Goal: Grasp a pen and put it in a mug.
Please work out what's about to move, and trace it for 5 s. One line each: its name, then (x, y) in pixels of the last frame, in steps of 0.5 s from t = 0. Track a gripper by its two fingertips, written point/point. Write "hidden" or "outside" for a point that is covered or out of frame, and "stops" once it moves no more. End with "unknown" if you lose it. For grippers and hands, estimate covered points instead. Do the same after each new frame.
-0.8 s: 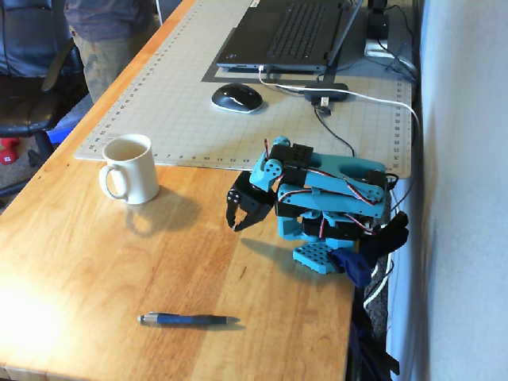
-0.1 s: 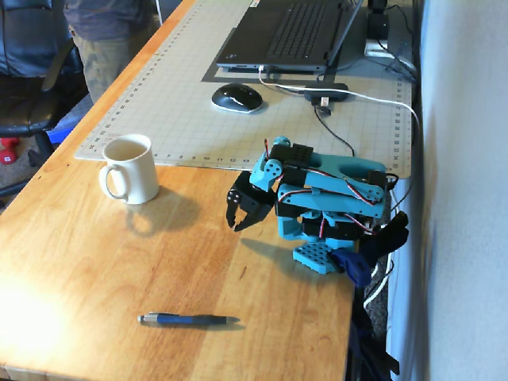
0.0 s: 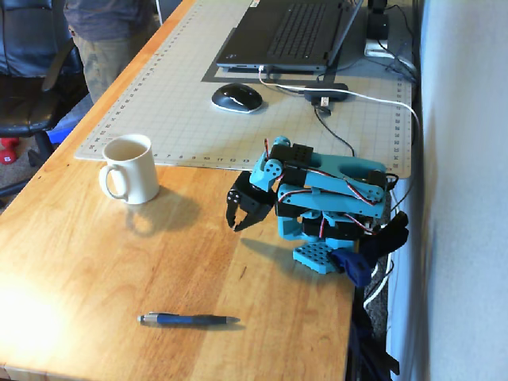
blue and black pen: (189, 319) (189, 319) (189, 319) (189, 319) (189, 319) (189, 319) (189, 319) (189, 319) (189, 318) (189, 321) (158, 282)
black robot gripper: (231, 227)/(235, 231) (225, 225)/(229, 230) (179, 237)/(179, 243) (168, 261)/(167, 275) (166, 288)/(165, 312) (166, 294)/(169, 324) (168, 291)/(177, 322) (172, 299)/(181, 324) (176, 311)/(183, 327) (183, 321)/(187, 329) (152, 282)/(152, 289)

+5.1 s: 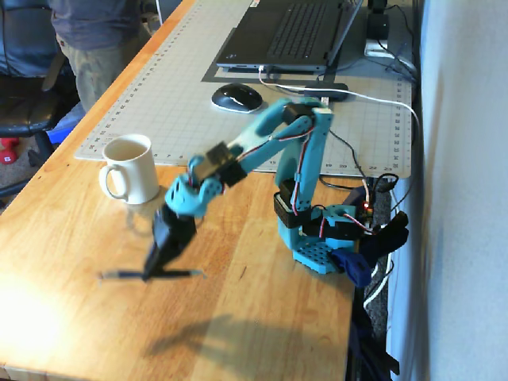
blue and black pen: (152, 275) (103, 206) (100, 130) (102, 126) (103, 121) (118, 137) (128, 167) stops
black robot gripper: (145, 274)/(145, 281) (99, 203)/(95, 210) (97, 120)/(91, 125) (98, 116)/(93, 122) (100, 112)/(94, 118) (105, 104)/(95, 115) (118, 95)/(107, 111) (149, 131)/(153, 151) (184, 168)/(191, 182) (219, 202)/(225, 209) (232, 218)/(237, 222)

